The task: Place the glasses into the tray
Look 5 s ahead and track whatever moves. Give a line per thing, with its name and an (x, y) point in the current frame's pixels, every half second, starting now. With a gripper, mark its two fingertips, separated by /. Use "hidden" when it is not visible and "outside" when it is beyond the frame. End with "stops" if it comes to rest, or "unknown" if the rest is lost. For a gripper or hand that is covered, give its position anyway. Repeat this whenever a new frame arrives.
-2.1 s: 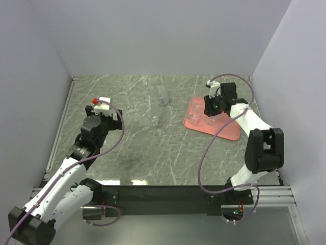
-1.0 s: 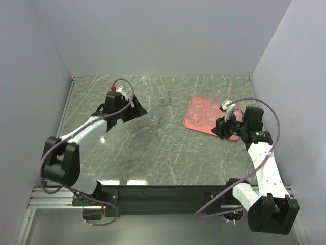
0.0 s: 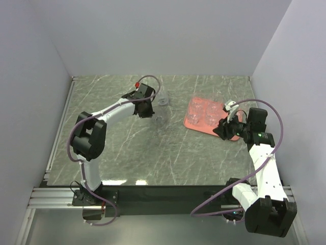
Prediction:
wide clear glass: (158, 118) (179, 127) (193, 128) (198, 133) (199, 134) (204, 136) (216, 129) (231, 121) (231, 119) (229, 117) (228, 117)
robot's left gripper: (151, 116)/(151, 116) (170, 123)/(170, 123) (186, 131)/(186, 131) (189, 133)/(190, 133) (190, 132)/(192, 132) (187, 130)/(198, 130) (162, 116)/(179, 120) (124, 113)/(143, 118) (116, 112)/(136, 117) (115, 111)/(135, 116) (114, 110)/(133, 115)
robot's right gripper: (213, 130)/(218, 126) (208, 134)/(211, 130) (199, 132)/(204, 128) (201, 127)/(206, 125) (204, 126)/(205, 126) (209, 128)/(209, 128) (226, 126)/(226, 126) (241, 119)/(241, 119) (240, 120)/(240, 120) (236, 117)/(236, 117) (235, 114)/(238, 116)

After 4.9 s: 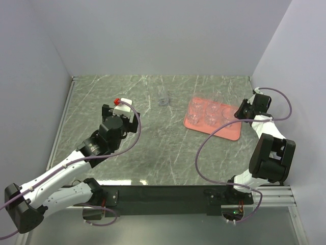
tall clear glass: (162, 96) (162, 96) (162, 96) (162, 96) (162, 97) (161, 97) (160, 98) (156, 103) (156, 121) (169, 135) (177, 143)
robot's left gripper: (114, 111)/(134, 116) (113, 110)/(133, 114) (119, 110)/(136, 111) (144, 108)/(156, 103) (153, 102)/(166, 96) (155, 102)/(167, 96) (157, 101)/(168, 97) (151, 108)/(162, 106) (155, 121)/(164, 122) (168, 136)/(174, 146) (173, 142)/(177, 156)
robot's right gripper: (235, 114)/(238, 116) (235, 109)/(240, 111) (224, 116)/(232, 114) (222, 120)/(230, 117) (223, 119)/(230, 117) (224, 119)/(231, 117) (225, 119)/(232, 117) (224, 120)/(231, 117) (214, 127)/(219, 122) (196, 129)/(198, 124) (188, 140)/(190, 135)

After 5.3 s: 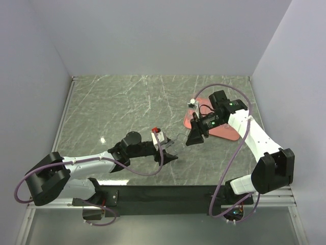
tall clear glass: (178, 143) (180, 144) (187, 142) (209, 137) (230, 127) (235, 129) stops
robot's left gripper: (174, 143)/(178, 157) (175, 143)/(179, 157) (172, 133)/(179, 152) (146, 123)/(158, 141) (124, 122)/(142, 133) (118, 121)/(136, 132) (118, 121)/(136, 132) (118, 121)/(136, 132) (118, 121)/(136, 131) (116, 121)/(135, 130) (105, 117)/(125, 119)
robot's right gripper: (186, 144)/(188, 139) (186, 142)/(186, 142) (194, 138)/(194, 138) (217, 136)/(217, 136) (239, 129)/(239, 129) (245, 131)/(245, 131) (245, 133)/(245, 133) (244, 132)/(245, 133) (244, 128)/(250, 130) (243, 124)/(257, 124) (247, 121)/(265, 124)

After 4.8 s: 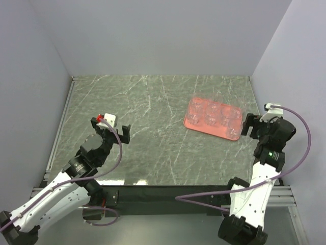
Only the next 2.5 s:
robot's left gripper: (110, 119)/(130, 125) (95, 116)/(112, 113) (89, 124)/(105, 116) stops
robot's right gripper: (245, 123)/(262, 124) (249, 120)/(267, 125) (251, 117)/(268, 124) (254, 117)/(270, 126) (257, 118)/(273, 127) (257, 118)/(273, 128)

